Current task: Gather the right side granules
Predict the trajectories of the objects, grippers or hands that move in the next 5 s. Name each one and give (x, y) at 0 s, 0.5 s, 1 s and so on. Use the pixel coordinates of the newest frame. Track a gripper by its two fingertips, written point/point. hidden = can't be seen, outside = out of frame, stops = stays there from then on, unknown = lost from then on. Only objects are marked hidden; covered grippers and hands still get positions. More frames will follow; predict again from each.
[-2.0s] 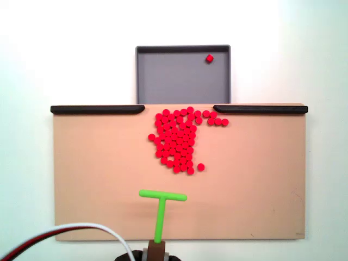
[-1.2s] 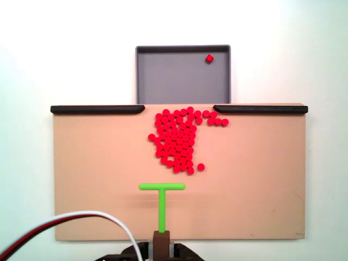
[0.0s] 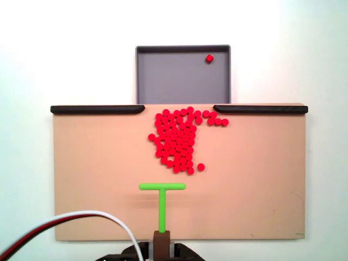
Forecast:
green T-shaped pusher: (162, 216) (162, 216) (162, 216) (165, 228) (178, 240) (206, 251) (221, 258) (231, 260) (246, 259) (263, 252) (279, 234)
black robot gripper: (149, 245)/(175, 246) (149, 245)/(175, 246) (148, 245)/(175, 246) (158, 255)/(183, 255) (179, 260)/(202, 260) (216, 260)/(236, 260) (240, 260)/(256, 260) (256, 260)/(268, 260) (269, 260)/(279, 258) (280, 260)/(291, 250) (295, 251)/(307, 233)

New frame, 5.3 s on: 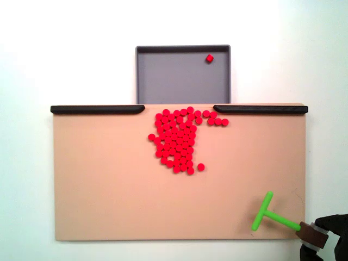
green T-shaped pusher: (288, 223) (285, 200) (280, 178) (272, 166) (272, 155) (272, 148) (267, 143) (262, 141) (257, 141) (254, 143) (249, 142)
black robot gripper: (304, 246)/(316, 223) (301, 222)/(312, 197) (296, 199)/(306, 174) (289, 186)/(298, 161) (289, 174)/(297, 149) (289, 166)/(297, 142) (283, 160)/(291, 135) (279, 158)/(286, 134) (274, 158)/(281, 133) (271, 159)/(277, 135) (266, 158)/(272, 133)

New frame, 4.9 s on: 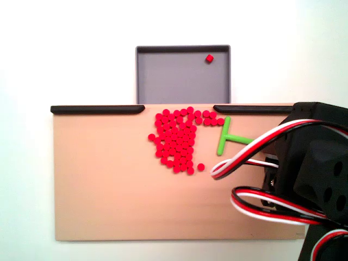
green T-shaped pusher: (251, 142) (244, 140) (240, 139) (236, 138) (234, 138) (230, 139) (227, 141) (225, 141) (237, 143) (246, 161) (218, 194)
black robot gripper: (268, 158)/(273, 134) (261, 157)/(266, 132) (257, 156)/(262, 131) (253, 154)/(257, 129) (250, 154)/(254, 129) (246, 155)/(250, 130) (243, 155)/(247, 130) (241, 156)/(245, 131) (254, 159)/(258, 134) (263, 182)/(272, 160) (221, 226)/(244, 215)

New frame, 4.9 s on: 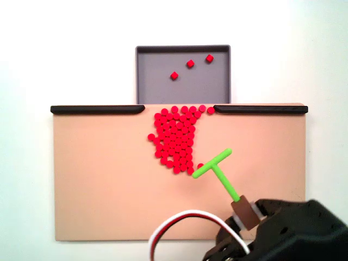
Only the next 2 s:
green T-shaped pusher: (228, 188) (180, 221) (173, 219) (168, 220) (169, 220)
black robot gripper: (234, 220)/(257, 206) (167, 250)/(194, 250) (158, 247)/(185, 249) (154, 247)/(180, 249) (155, 247)/(181, 249)

